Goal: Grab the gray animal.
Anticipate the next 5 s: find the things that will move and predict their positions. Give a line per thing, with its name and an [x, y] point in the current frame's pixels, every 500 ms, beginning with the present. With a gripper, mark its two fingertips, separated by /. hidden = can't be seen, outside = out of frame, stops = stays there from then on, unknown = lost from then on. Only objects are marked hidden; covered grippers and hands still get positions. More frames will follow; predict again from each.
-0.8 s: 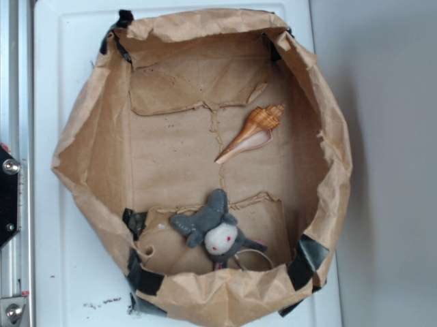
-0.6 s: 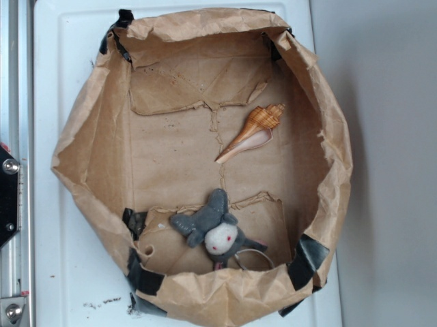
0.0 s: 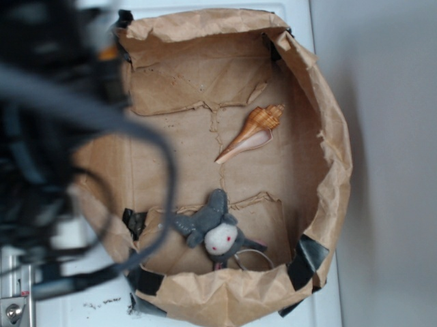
black robot gripper: [92, 126]/[79, 204] [165, 132]/[153, 207] [201, 135]/[191, 204] [188, 133]/[176, 198] [196, 132]/[183, 196] [215, 130]/[199, 193] [226, 139]/[207, 199] [223, 164]/[204, 221] [220, 189]/[201, 242] [223, 206]/[210, 242] [217, 216]/[209, 236]

